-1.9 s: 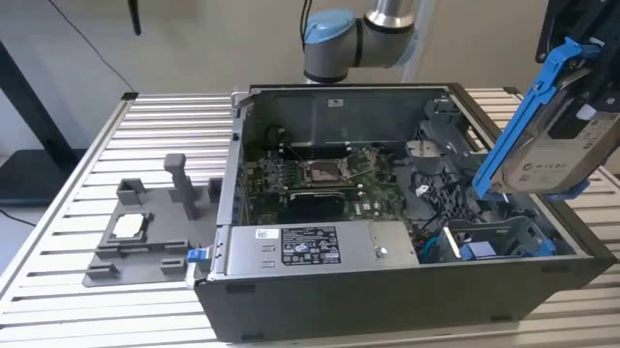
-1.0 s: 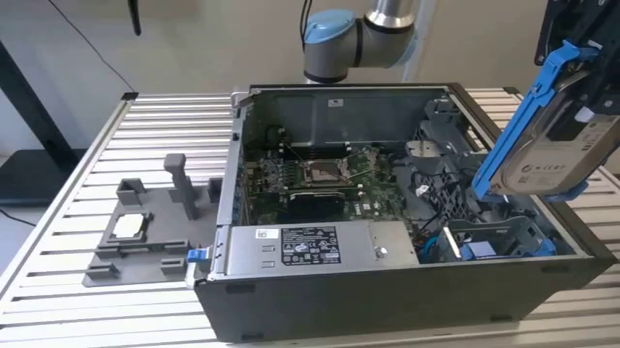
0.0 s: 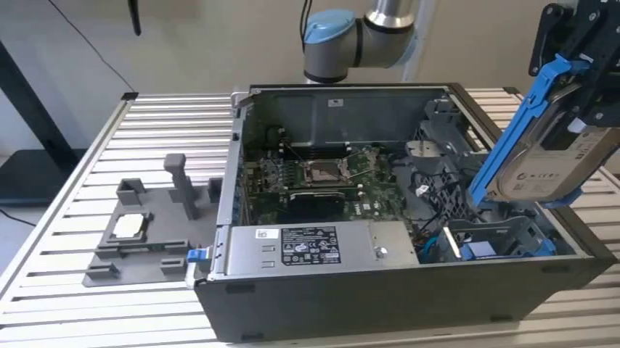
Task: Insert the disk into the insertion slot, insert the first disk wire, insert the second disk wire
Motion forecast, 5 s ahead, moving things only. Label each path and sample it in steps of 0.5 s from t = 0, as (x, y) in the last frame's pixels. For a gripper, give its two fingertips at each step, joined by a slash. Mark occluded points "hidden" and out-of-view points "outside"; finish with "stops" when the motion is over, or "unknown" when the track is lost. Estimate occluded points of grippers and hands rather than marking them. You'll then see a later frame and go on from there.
hard disk in blue caddy: (559, 139) (554, 146) (549, 153) (544, 159) (540, 165) (536, 171) (534, 174) (531, 178) (528, 182) (526, 185) (523, 189)
gripper: (537, 130)/(552, 144) (533, 136)/(547, 151) (528, 143)/(543, 157) (525, 148)/(539, 163) (522, 152)/(535, 167) (518, 158)/(531, 173) (516, 162)/(529, 178) (514, 165)/(526, 181) (511, 170)/(523, 185) (509, 173)/(521, 188) (507, 175)/(519, 190)

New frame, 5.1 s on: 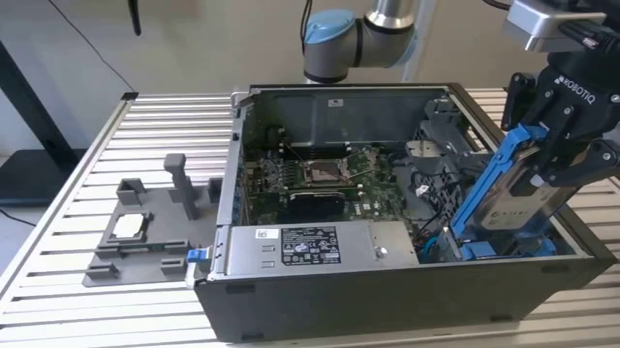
hard disk in blue caddy: (522, 189) (521, 192) (520, 194) (519, 197) (515, 201) (511, 205) (511, 207) (504, 217) stops
gripper: (506, 175)/(518, 191) (504, 175)/(516, 190) (506, 178)/(517, 194) (505, 182)/(516, 197) (502, 186)/(513, 202) (498, 192)/(509, 207) (498, 192)/(508, 208) (497, 192)/(509, 208) (495, 187)/(512, 212) (495, 187)/(512, 211) (497, 192)/(508, 207)

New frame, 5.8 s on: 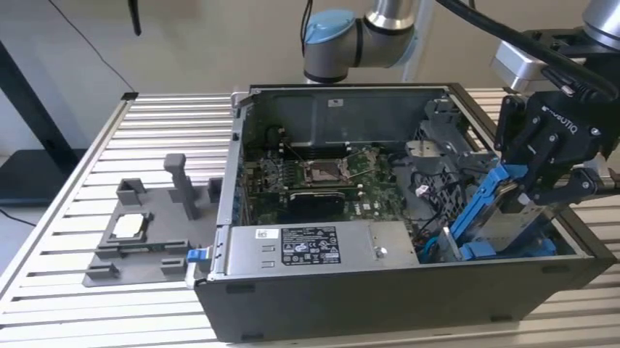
hard disk in blue caddy: (503, 218) (481, 244) (467, 261) stops
gripper: (497, 191)/(507, 206) (496, 190)/(507, 206) (496, 186)/(510, 207) (499, 181)/(513, 201) (504, 174)/(519, 193) (511, 170)/(526, 189) (511, 167)/(527, 184) (509, 168)/(525, 185) (506, 171)/(522, 187) stops

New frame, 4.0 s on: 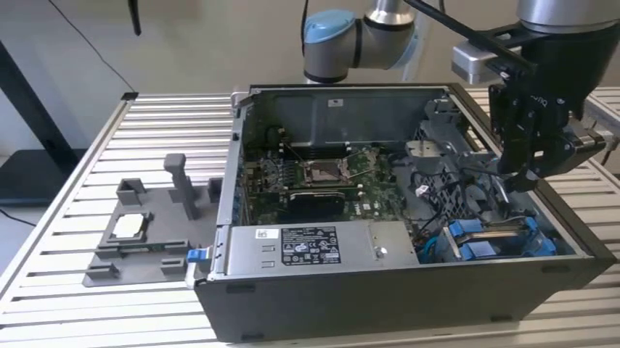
gripper: (506, 171)/(522, 187) (503, 173)/(519, 189) (503, 174)/(518, 189) (504, 176)/(516, 188) (508, 180)/(513, 185) (508, 182)/(512, 187) (510, 187)/(515, 192) (513, 194)/(518, 200) (515, 200)/(520, 205) stops

